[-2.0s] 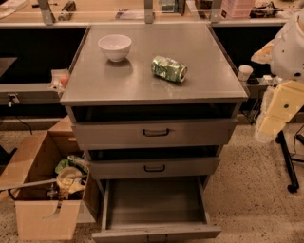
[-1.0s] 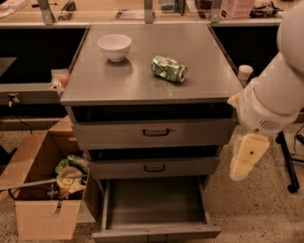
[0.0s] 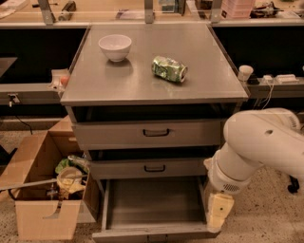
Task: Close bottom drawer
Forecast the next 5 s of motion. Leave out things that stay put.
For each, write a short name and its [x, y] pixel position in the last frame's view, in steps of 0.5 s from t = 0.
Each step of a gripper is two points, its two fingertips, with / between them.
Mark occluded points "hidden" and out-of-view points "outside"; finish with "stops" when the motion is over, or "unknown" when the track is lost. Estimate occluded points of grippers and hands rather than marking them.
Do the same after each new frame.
white robot gripper with yellow fingers: [204, 162]/[213, 230] [189, 197]/[197, 241] [179, 212]/[189, 241] [175, 220]/[185, 241] [174, 227]/[183, 241] [173, 241]/[179, 241] [174, 241]/[177, 241] stops

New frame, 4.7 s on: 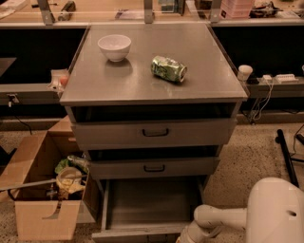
grey drawer with black handle: [155, 208] [155, 207] [155, 205] [155, 203] [155, 203] [155, 203] [155, 200] [154, 198] [154, 198] [154, 197] [154, 196]
white robot gripper with yellow fingers: [174, 241]/[176, 241] [173, 241]/[175, 241] [173, 240]/[174, 241] [173, 238]/[174, 241] [172, 238]/[174, 241] [172, 236]/[175, 241] [172, 229]/[177, 241] [174, 224]/[178, 241] [176, 224]/[177, 238] [177, 224]/[178, 227] [177, 221]/[177, 224]

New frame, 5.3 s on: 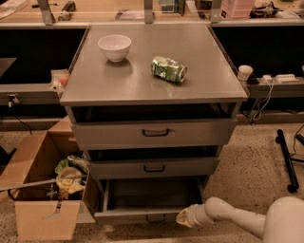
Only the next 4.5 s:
grey drawer with black handle: [154, 194] [154, 193] [154, 192] [154, 192] [154, 187] [153, 182] [153, 182] [153, 182] [153, 181] [153, 177]
white robot gripper with yellow fingers: [176, 219]/[177, 222] [176, 218]/[176, 220] [176, 216]/[176, 219] [176, 215]/[176, 223] [179, 206]/[177, 232] [180, 199]/[178, 232] [178, 199]/[176, 217] [177, 199]/[176, 209] [178, 198]/[176, 215] [180, 192]/[177, 221]

